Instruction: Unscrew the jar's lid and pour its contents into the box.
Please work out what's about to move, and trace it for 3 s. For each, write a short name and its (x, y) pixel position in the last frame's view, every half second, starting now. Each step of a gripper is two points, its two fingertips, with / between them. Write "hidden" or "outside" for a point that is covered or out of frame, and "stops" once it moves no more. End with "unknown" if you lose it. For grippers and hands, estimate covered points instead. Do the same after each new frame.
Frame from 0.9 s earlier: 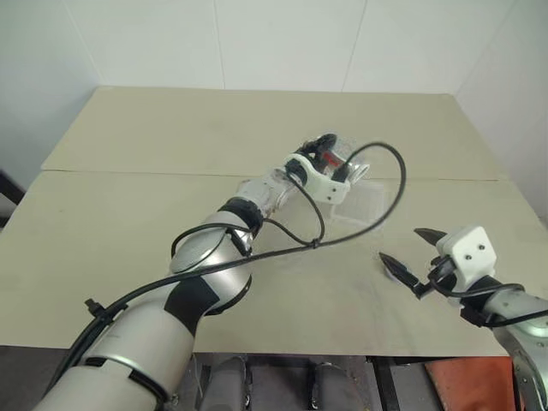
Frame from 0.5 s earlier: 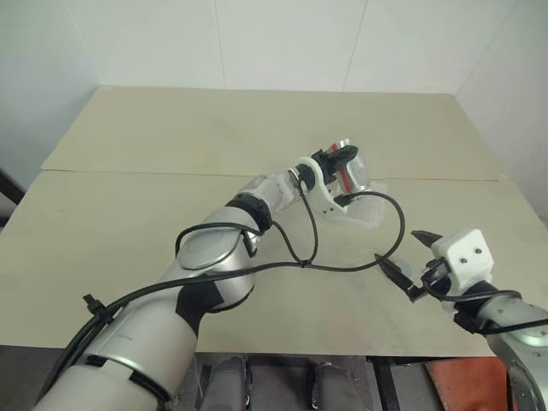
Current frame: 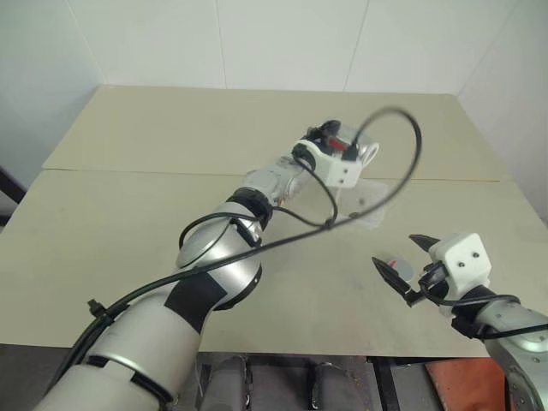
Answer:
silver jar with red stripe: (351, 144) (306, 134) (291, 156) (276, 178) (265, 195) stops
left gripper: (340, 122)/(338, 147) (291, 140)/(313, 149) (278, 162)/(300, 170) (265, 184)/(288, 191) (253, 202)/(278, 207) (235, 212)/(262, 224) (213, 228)/(231, 260)
right gripper: (372, 257)/(408, 236) (362, 250)/(396, 229) (356, 249)/(388, 226) (351, 248)/(380, 224) (346, 247)/(374, 222) (342, 247)/(369, 222) (387, 279)/(405, 240)

